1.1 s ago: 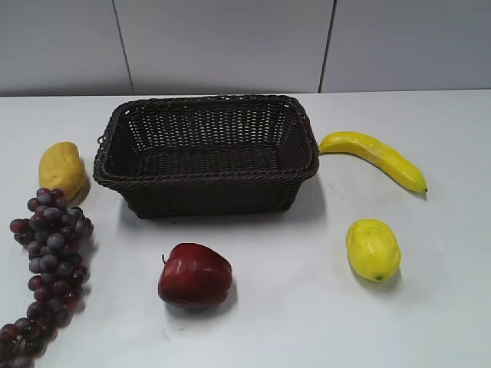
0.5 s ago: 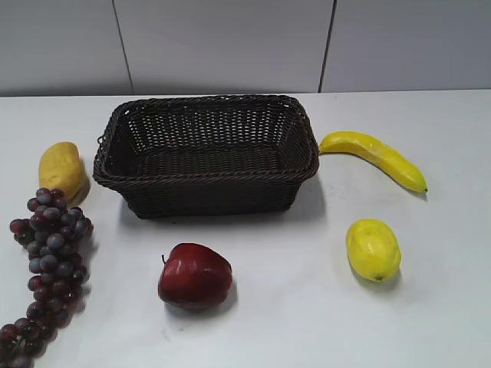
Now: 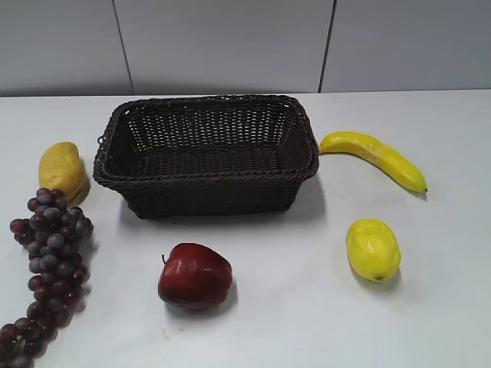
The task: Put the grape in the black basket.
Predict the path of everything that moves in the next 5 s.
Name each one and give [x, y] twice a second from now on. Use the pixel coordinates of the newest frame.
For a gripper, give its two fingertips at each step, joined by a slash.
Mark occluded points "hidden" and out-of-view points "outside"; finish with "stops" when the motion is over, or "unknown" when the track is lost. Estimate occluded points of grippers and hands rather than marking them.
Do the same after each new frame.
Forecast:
bunch of purple grapes: [48, 272] [48, 272] [48, 272] [51, 272] [55, 271] [46, 188] [41, 99] [97, 115] [152, 131] [186, 146] [166, 157]
robot's left gripper: outside outside outside/[23, 219] [18, 236]/[66, 232] [44, 243]/[74, 240] [46, 225]/[56, 224] outside outside [163, 76]/[171, 76] [163, 116]/[203, 118] [110, 40]/[154, 46]

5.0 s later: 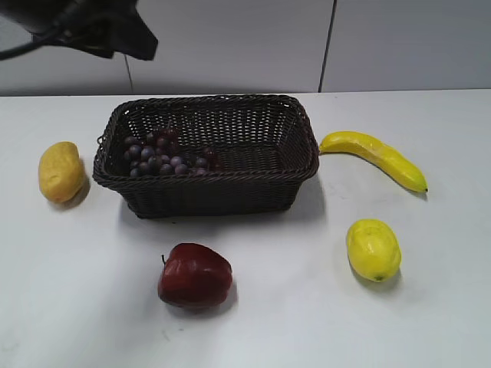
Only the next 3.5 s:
robot's left gripper: [119, 48]/[162, 54] outside/[0, 44] outside outside outside outside outside outside

